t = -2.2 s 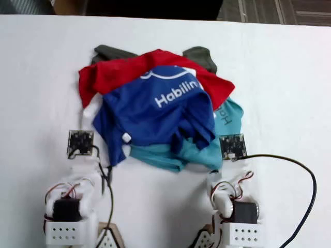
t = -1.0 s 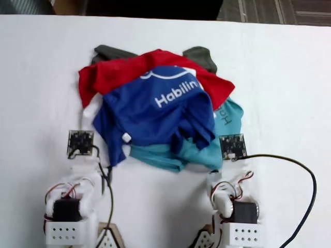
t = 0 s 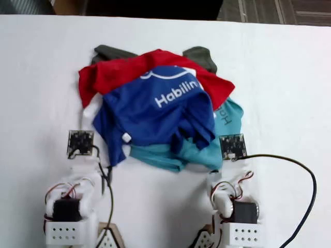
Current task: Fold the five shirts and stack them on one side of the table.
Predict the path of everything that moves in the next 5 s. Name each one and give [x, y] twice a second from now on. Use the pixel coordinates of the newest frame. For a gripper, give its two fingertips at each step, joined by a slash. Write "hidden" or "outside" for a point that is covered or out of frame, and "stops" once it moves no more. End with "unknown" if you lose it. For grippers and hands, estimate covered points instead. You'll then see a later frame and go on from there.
left gripper: [110, 167]/[103, 169] [110, 167]/[103, 169] [98, 137]/[93, 141] [95, 143]/[89, 146] [87, 133]/[81, 135] [105, 122]/[97, 122] [123, 110]/[112, 109] [137, 99]/[122, 96] [134, 88]/[112, 85] [136, 91]/[120, 89] [139, 98]/[133, 96]
right gripper: [214, 171]/[221, 171] [214, 171]/[221, 171] [214, 171]/[221, 171] [214, 171]/[221, 171] [214, 171]/[221, 171] [217, 162]/[234, 158] [221, 152]/[246, 145] [226, 139]/[255, 131] [241, 113]/[255, 111] [242, 107]/[252, 107] [239, 107]/[248, 105]

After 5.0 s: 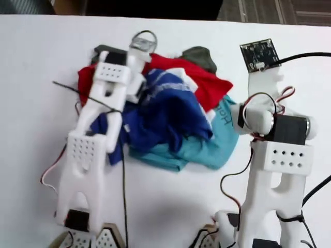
blue shirt: [153, 115] [101, 125] [48, 136] [27, 141] [27, 141] [27, 141] [28, 142] [28, 143] stops
red shirt: [154, 84] [113, 86] [72, 88] [56, 88] [56, 88] [56, 88] [44, 87] [41, 86] [45, 86] [48, 86] [48, 86]
white shirt: [144, 110] [116, 105] [89, 101] [78, 99] [78, 99] [76, 99] [45, 95] [30, 94] stops
dark grey shirt: [157, 84] [157, 84] [157, 84] [157, 84] [157, 84] [155, 85] [95, 85] [49, 90] [24, 97] [3, 103] [2, 103]
left gripper: [139, 98]/[133, 96] outside outside [58, 58]/[34, 65] [127, 91]/[106, 88] [135, 100]/[127, 97] [48, 97]/[43, 100] outside outside outside [73, 89]/[52, 94]
right gripper: [239, 107]/[248, 105] [238, 110]/[247, 108] [236, 113]/[245, 111] [236, 114]/[245, 112] [247, 115]/[255, 114] [251, 117]/[259, 116] [249, 118]/[257, 117] [228, 121]/[237, 118] [195, 125]/[204, 118] [164, 130]/[174, 119] [141, 137]/[152, 123]

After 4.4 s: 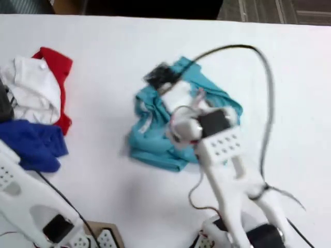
teal shirt: [185, 120] [185, 120] [185, 119] [185, 118] [184, 115] [183, 106] [192, 111] stops
left gripper: outside outside [77, 102]/[55, 106] [88, 129]/[66, 130] [94, 142]/[73, 142] [91, 146]/[72, 145] [80, 134]/[60, 137] [75, 137]/[56, 141] [70, 139]/[53, 144] [66, 142]/[50, 147] [65, 147]/[54, 150]
right gripper: [169, 128]/[178, 119] [145, 136]/[157, 122] [132, 138]/[142, 127] [134, 128]/[139, 123] [133, 108]/[139, 103] [130, 88]/[136, 83] [182, 96]/[188, 93] [172, 98]/[182, 92] [161, 100]/[175, 90] [153, 102]/[170, 90] [154, 102]/[170, 92]

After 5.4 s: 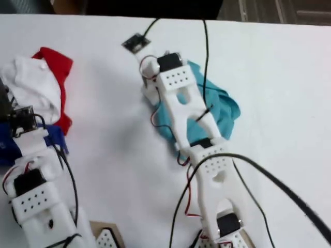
teal shirt: [192, 109] [192, 109] [192, 108] [192, 107] [186, 103] [172, 105] [167, 118] [167, 117] stops
left gripper: [62, 149]/[56, 151] [63, 149]/[57, 151] [66, 148]/[61, 149] [67, 148]/[62, 149] [67, 148]/[62, 149] [67, 148]/[62, 149] [67, 148]/[62, 149] [67, 148]/[62, 149] [67, 148]/[62, 149] [67, 148]/[62, 149] [69, 151]/[64, 152]
right gripper: [153, 95]/[165, 87] [153, 93]/[165, 85] [154, 97]/[165, 90] [154, 96]/[160, 91] [140, 81]/[145, 77] [127, 84]/[135, 77] [131, 111]/[142, 99] [120, 117]/[130, 100] [118, 120]/[126, 103] [120, 118]/[124, 112] [112, 100]/[116, 95]

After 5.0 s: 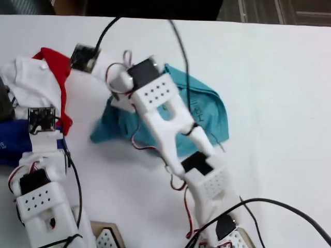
teal shirt: [165, 115] [158, 110] [154, 90] [164, 92] [174, 93] [182, 95] [185, 97] [185, 97] [185, 97] [182, 94] [187, 79]
left gripper: [69, 151]/[64, 152] [88, 146]/[82, 147] [99, 141]/[92, 141] [132, 129]/[120, 127] [165, 117]/[148, 112] [196, 131]/[177, 123] [211, 142]/[193, 133] [211, 144]/[198, 136] [209, 142]/[201, 137] [193, 128]/[189, 125] [157, 95]/[152, 93]
right gripper: [112, 100]/[116, 95] [138, 65]/[143, 60] [163, 28]/[170, 24] [184, 25]/[191, 22] [206, 22]/[213, 20] [232, 22]/[239, 21] [242, 25]/[249, 24] [241, 25]/[248, 24] [241, 24]/[248, 23] [243, 24]/[250, 23] [266, 21]/[273, 21]

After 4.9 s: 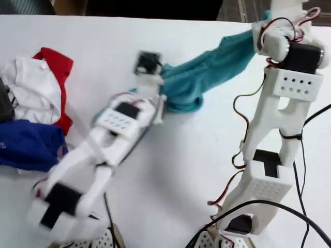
teal shirt: [186, 79] [189, 80] [186, 107] [177, 124] [168, 129] [167, 131] [168, 132] stops
left gripper: [165, 99]/[160, 97] [127, 79]/[121, 77] [122, 93]/[117, 92] [122, 118]/[117, 116] [121, 129]/[114, 127] [120, 132]/[110, 129] [120, 135]/[106, 131] [119, 137]/[102, 132] stops
right gripper: [262, 23]/[269, 22] [282, 16]/[290, 14] [263, 54]/[270, 55] [231, 97]/[246, 95] [209, 142]/[223, 133] [210, 157]/[223, 146] [216, 164]/[228, 153] [221, 171]/[233, 158] [223, 176]/[235, 163] [223, 177]/[233, 167] [222, 164]/[227, 159]

